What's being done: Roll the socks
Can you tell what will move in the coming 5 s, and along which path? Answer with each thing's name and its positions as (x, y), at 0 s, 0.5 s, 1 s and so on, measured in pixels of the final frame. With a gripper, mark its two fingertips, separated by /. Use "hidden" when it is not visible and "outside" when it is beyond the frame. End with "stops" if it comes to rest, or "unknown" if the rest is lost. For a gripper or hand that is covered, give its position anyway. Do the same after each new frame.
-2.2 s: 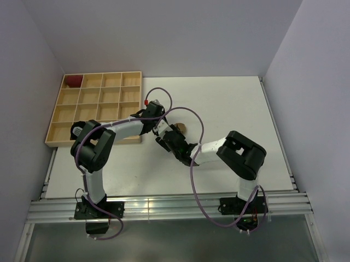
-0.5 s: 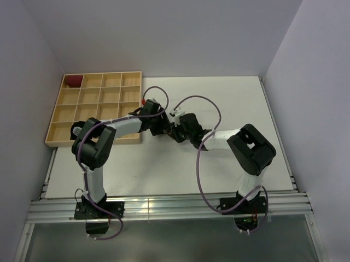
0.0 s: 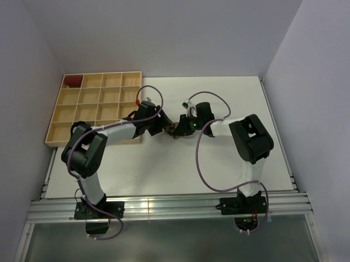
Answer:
robot's left gripper: (162, 130)/(172, 123) (165, 137)/(173, 130) (165, 136)/(172, 128) (167, 134)/(172, 129) (171, 134)/(175, 130) (170, 133)/(175, 130) (170, 134)/(175, 130) (170, 133)/(175, 130) (168, 131)/(174, 128) (161, 131)/(171, 124) (161, 137)/(169, 129)
robot's right gripper: (173, 134)/(175, 134) (174, 134)/(175, 135) (173, 135)/(174, 136) (173, 136)/(174, 136) (179, 136)/(185, 136) (172, 138)/(182, 131) (172, 141)/(182, 133) (173, 138)/(181, 131) (175, 134)/(177, 133) (176, 134)/(178, 133) (170, 135)/(171, 134)

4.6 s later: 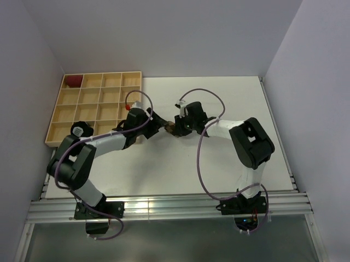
brown argyle sock roll: (172, 129) (166, 132) (167, 135) (168, 137) (170, 138) (171, 138) (157, 133) (126, 122) (118, 126) (111, 130) (107, 132)
robot's left gripper: (159, 130)/(167, 122) (159, 140)/(167, 133) (159, 138)/(167, 129) (161, 140)/(169, 130) (164, 138)/(170, 131) (168, 135)/(171, 132) (165, 137)/(169, 135) (125, 116)/(130, 113) (99, 123)/(103, 120) (104, 132)/(108, 128) (105, 133)/(108, 129)
robot's right gripper: (174, 134)/(176, 133) (168, 136)/(170, 136) (167, 141)/(168, 141) (167, 141)/(169, 142) (168, 141)/(169, 142) (169, 138)/(174, 141) (186, 143)/(196, 144) (198, 134)/(210, 132) stops

